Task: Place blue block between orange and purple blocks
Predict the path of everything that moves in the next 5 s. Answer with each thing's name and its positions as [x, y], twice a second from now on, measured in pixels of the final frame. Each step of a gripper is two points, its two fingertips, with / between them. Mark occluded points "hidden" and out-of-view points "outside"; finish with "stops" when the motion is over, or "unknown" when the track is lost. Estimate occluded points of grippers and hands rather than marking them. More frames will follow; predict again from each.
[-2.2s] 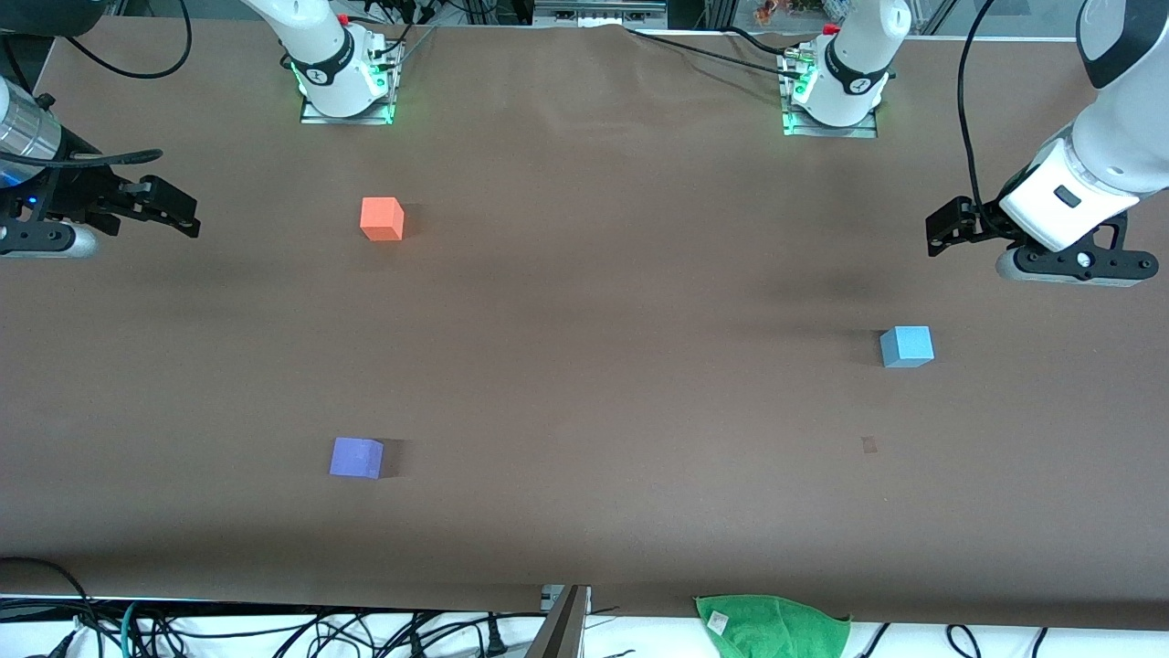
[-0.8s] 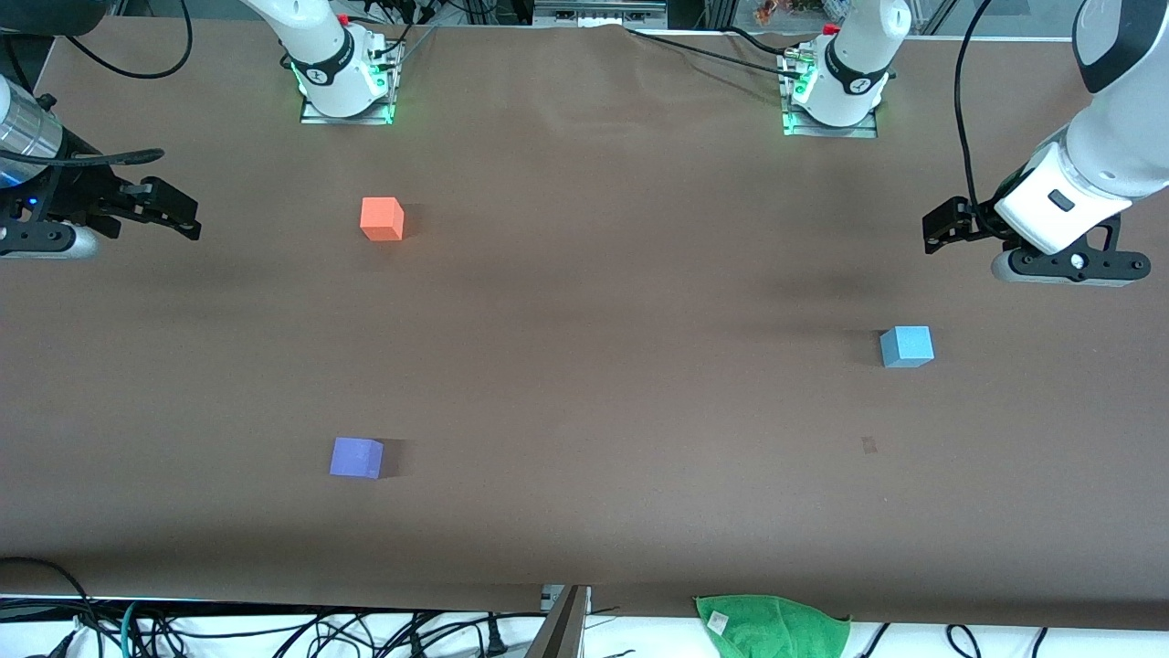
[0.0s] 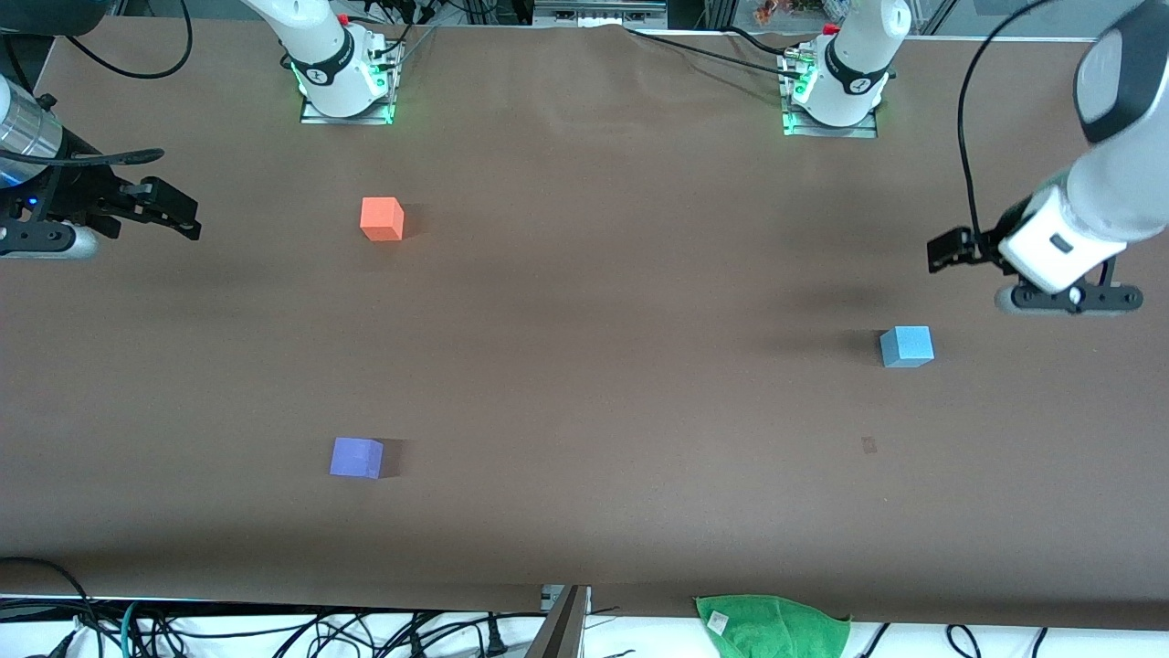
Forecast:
robot's left gripper: [932, 265]/[1000, 266] [911, 330]/[968, 328] [890, 343]/[940, 341] [889, 342]/[940, 342] [881, 346]/[926, 346] [892, 346]/[922, 347] [857, 316]/[892, 320] [682, 284]/[714, 287] [613, 292]/[641, 292] [597, 296]/[634, 296] [607, 293]/[657, 291]
robot's right gripper: [124, 234]/[197, 235] [123, 234]/[196, 235] [125, 234]/[198, 235] [131, 231]/[203, 232] [135, 233]/[208, 233] [129, 230]/[203, 230] [130, 230]/[204, 229] [130, 229]/[204, 229] [136, 231]/[210, 231] [194, 245]/[263, 241] [271, 264]/[334, 260]

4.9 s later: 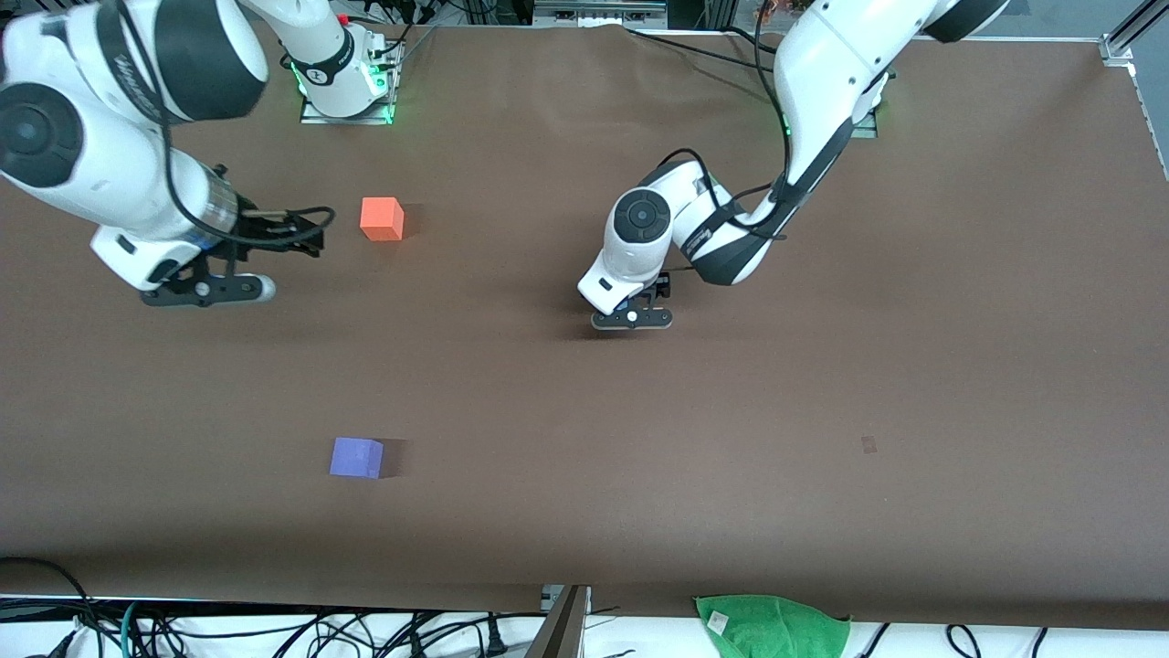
light blue block: hidden [617, 296] [617, 296] [617, 296] [617, 296] [617, 296] [617, 297] [609, 304] [543, 314] [452, 318] [396, 321]
robot's left gripper: [599, 297]/[646, 296] [638, 283]/[693, 277] [755, 262]/[824, 260] [911, 270]/[987, 274] [923, 258]/[996, 272] [953, 250]/[1027, 259] [954, 240]/[1026, 248] [938, 236]/[1010, 240] [929, 226]/[1001, 231] [922, 223]/[994, 229] [920, 222]/[992, 228]
robot's right gripper: [250, 256]/[316, 252] [329, 283]/[389, 280] [488, 290]/[541, 295] [578, 280]/[626, 289] [587, 276]/[635, 283] [589, 281]/[636, 287] [593, 282]/[636, 288] [598, 292]/[625, 296] [523, 314]/[552, 318] [422, 313]/[452, 315] [360, 311]/[388, 310]

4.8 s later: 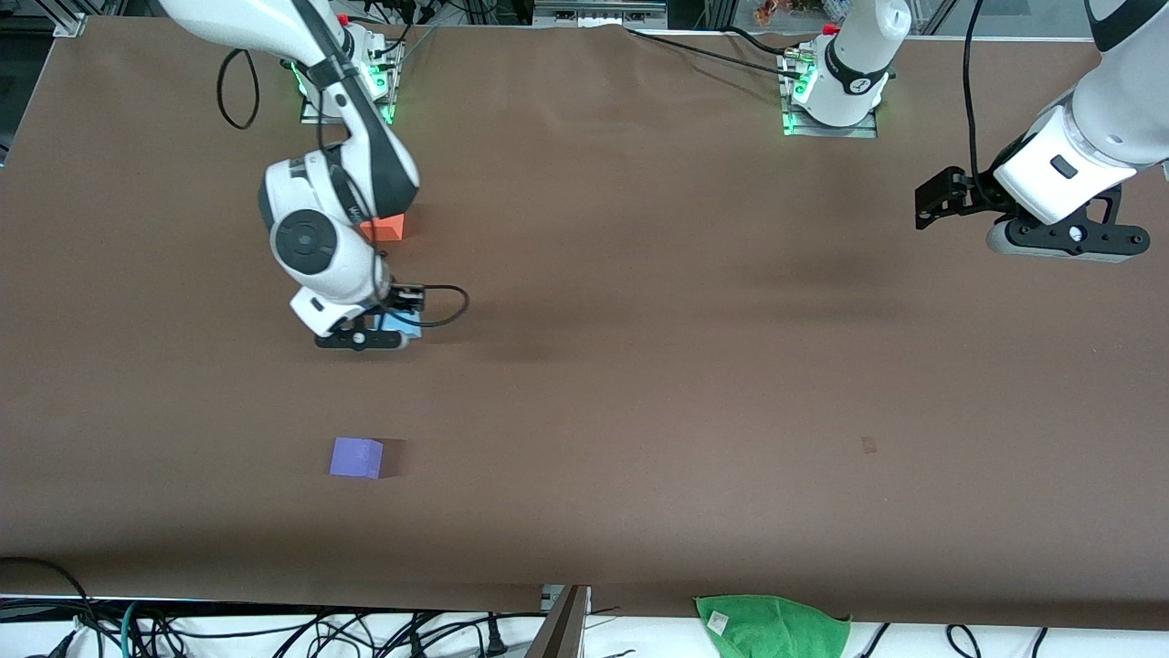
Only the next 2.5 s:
light blue block: [400, 320] [390, 321] [379, 323] stops
robot's right gripper: [380, 310]/[409, 310] [352, 313]/[380, 313] [358, 312]/[384, 315] [355, 315]/[389, 318] [335, 318]/[382, 323] [278, 269]/[333, 271]

